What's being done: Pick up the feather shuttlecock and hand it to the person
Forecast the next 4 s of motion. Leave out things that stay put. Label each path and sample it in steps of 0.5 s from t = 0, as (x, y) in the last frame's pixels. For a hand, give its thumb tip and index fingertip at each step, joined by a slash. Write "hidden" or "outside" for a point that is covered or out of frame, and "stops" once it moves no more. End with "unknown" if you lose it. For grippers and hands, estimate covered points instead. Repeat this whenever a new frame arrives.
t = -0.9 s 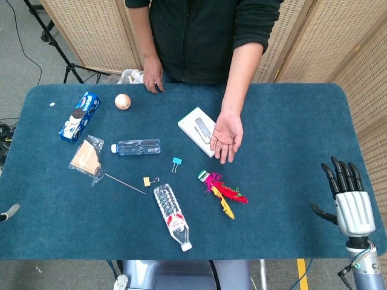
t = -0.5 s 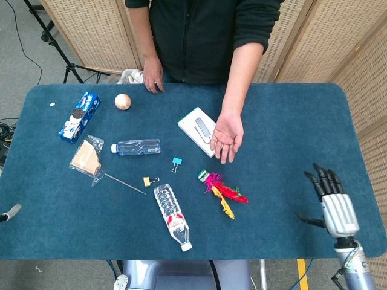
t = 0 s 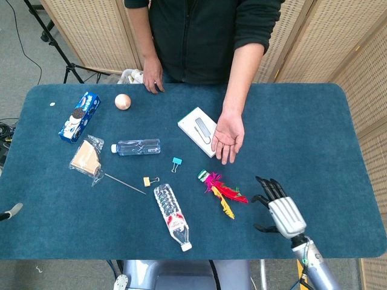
colorful feather shuttlecock: (221, 190) (221, 190) (222, 190) (221, 190) (231, 190) (250, 191) (261, 182) (239, 161) (230, 147)
right robot hand: (255, 225)/(252, 201) (246, 207)/(243, 192) (242, 202)/(242, 193) (243, 203)/(243, 196) (248, 200)/(250, 195) (255, 188)/(258, 186) (254, 166)/(260, 166) (237, 145)/(242, 145) (227, 127)/(231, 128)

